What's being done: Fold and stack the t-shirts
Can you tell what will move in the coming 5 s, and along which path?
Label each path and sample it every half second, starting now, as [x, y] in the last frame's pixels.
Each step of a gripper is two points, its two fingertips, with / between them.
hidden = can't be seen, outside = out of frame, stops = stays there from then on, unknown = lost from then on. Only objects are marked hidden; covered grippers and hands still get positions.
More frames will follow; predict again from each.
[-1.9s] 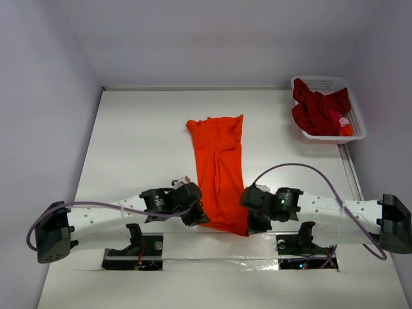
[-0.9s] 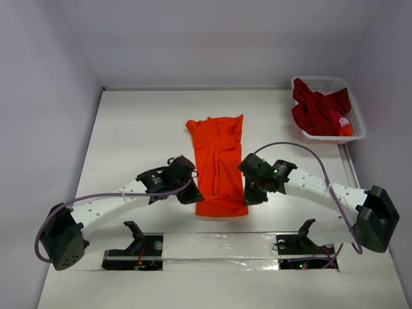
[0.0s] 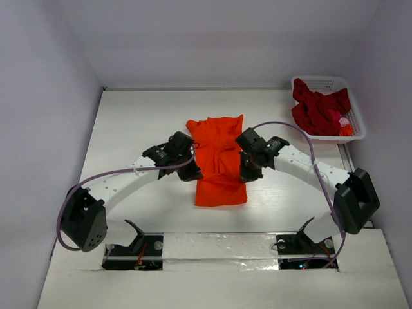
robot's left gripper: [201, 177]/[202, 176] [197, 171]/[199, 170] [198, 164]/[200, 164] [198, 162]/[200, 162] [191, 166]/[206, 158] [190, 153]/[192, 152] [181, 133]/[193, 125] [174, 128]/[184, 120] [179, 128]/[188, 119] [184, 124]/[193, 116] [190, 126]/[199, 119]
robot's right gripper: [243, 180]/[243, 180] [241, 173]/[241, 173] [242, 166]/[242, 166] [241, 162]/[241, 162] [234, 165]/[244, 166] [242, 148]/[242, 148] [241, 125]/[255, 129] [229, 111]/[241, 116] [233, 114]/[245, 119] [239, 118]/[250, 124] [237, 118]/[248, 124]

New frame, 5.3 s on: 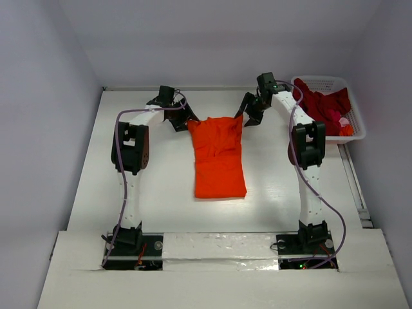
orange t-shirt: [218, 157] [218, 157] [218, 157] [218, 157] [218, 158] [218, 158] [218, 159] [217, 160] [217, 162] [217, 164] [216, 166]
robot's left gripper: [190, 128]/[199, 121] [190, 127]/[198, 120] [190, 128]/[198, 120] [193, 124]/[195, 122] [194, 124]/[195, 123] [193, 126]/[194, 124] [192, 122]/[194, 121] [190, 128]/[192, 127] [189, 125]/[190, 124] [191, 130]/[193, 129] [190, 132]/[192, 131]
robot's right gripper: [235, 119]/[245, 125] [238, 120]/[245, 125] [238, 122]/[243, 125] [240, 123]/[240, 123] [240, 123]/[240, 123] [241, 125]/[241, 125] [238, 126]/[238, 126] [239, 126]/[239, 126] [239, 136]/[239, 136] [240, 137]/[240, 137] [235, 144]/[235, 144]

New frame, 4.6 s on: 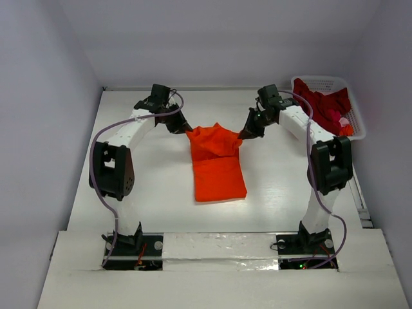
orange t-shirt: [217, 164] [216, 166] [215, 168] [217, 173] [219, 180] [219, 183] [218, 187] stops
robot's left gripper: [191, 131]/[193, 130] [189, 134]/[191, 133] [187, 138]/[188, 137] [188, 149]/[189, 148] [189, 166]/[191, 166] [187, 177]/[189, 177] [186, 193]/[188, 192] [182, 198]/[198, 196] [177, 187]/[189, 185] [184, 179]/[197, 176] [186, 177]/[198, 174]
robot's right gripper: [239, 138]/[239, 138] [235, 146]/[235, 146] [238, 149]/[238, 149] [240, 156]/[240, 156] [244, 166]/[244, 166] [245, 177]/[245, 177] [245, 181]/[245, 181] [245, 185]/[245, 185] [242, 178]/[255, 181] [226, 162]/[240, 164] [213, 163]/[225, 163]

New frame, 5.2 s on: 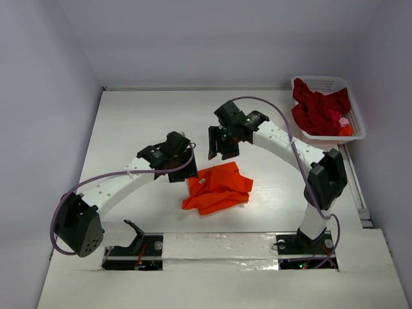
robot's left gripper: [185, 179]/[198, 176] [185, 179]/[197, 176] [184, 177]/[196, 174] [176, 171]/[189, 167] [166, 163]/[179, 159] [170, 165]/[183, 161] [187, 176]/[199, 174] [188, 181]/[200, 179] [190, 183]/[201, 181] [191, 182]/[202, 179] [194, 180]/[206, 178]
robot's right gripper: [209, 158]/[222, 158] [211, 170]/[221, 169] [217, 171]/[217, 171] [227, 175]/[227, 175] [236, 191]/[236, 191] [241, 204]/[249, 203] [226, 179]/[239, 177] [219, 180]/[231, 179] [223, 180]/[233, 180] [229, 181]/[229, 181] [237, 185]/[237, 185]

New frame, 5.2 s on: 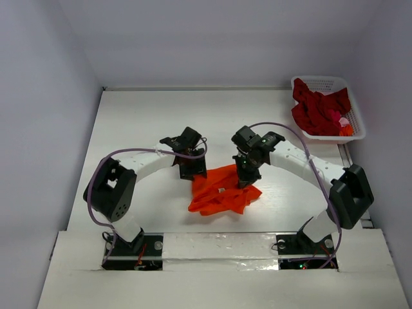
orange t-shirt: [223, 191] [224, 193] [224, 193] [224, 194] [225, 194] [225, 195] [225, 195] [224, 193] [220, 184] [219, 172] [217, 162]
robot's left gripper: [195, 179]/[206, 177] [196, 178]/[207, 176] [196, 174]/[208, 172] [196, 174]/[207, 172] [196, 172]/[208, 170] [192, 175]/[203, 174] [195, 186]/[206, 185] [198, 189]/[208, 187] [192, 169]/[202, 167] [192, 158]/[201, 155] [191, 150]/[201, 147]
robot's right gripper: [239, 188]/[239, 188] [247, 204]/[248, 204] [247, 206]/[249, 205] [239, 201]/[239, 201] [246, 206]/[246, 206] [231, 188]/[231, 188] [227, 185]/[227, 185] [227, 182]/[227, 182] [227, 178]/[227, 178] [226, 163]/[226, 163] [218, 150]/[218, 150]

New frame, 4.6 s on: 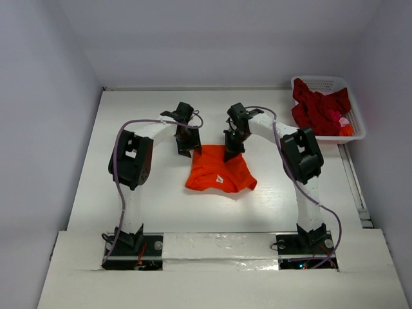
orange t-shirt: [220, 169] [217, 160] [216, 155] stops
robot's left gripper: [191, 156]/[201, 153] [192, 148]/[201, 145] [190, 139]/[199, 135] [185, 121]/[195, 118] [181, 138]/[191, 134] [193, 143]/[202, 140] [198, 156]/[207, 154] [196, 170]/[204, 168] [196, 171]/[204, 169] [194, 173]/[202, 171] [197, 158]/[205, 156]
robot's right gripper: [225, 161]/[225, 161] [217, 147]/[217, 147] [219, 141]/[219, 141] [223, 124]/[223, 124] [227, 131]/[227, 131] [231, 131]/[231, 131] [231, 143]/[231, 143] [231, 148]/[231, 148] [230, 149]/[230, 149] [237, 143]/[237, 143] [239, 142]/[239, 142]

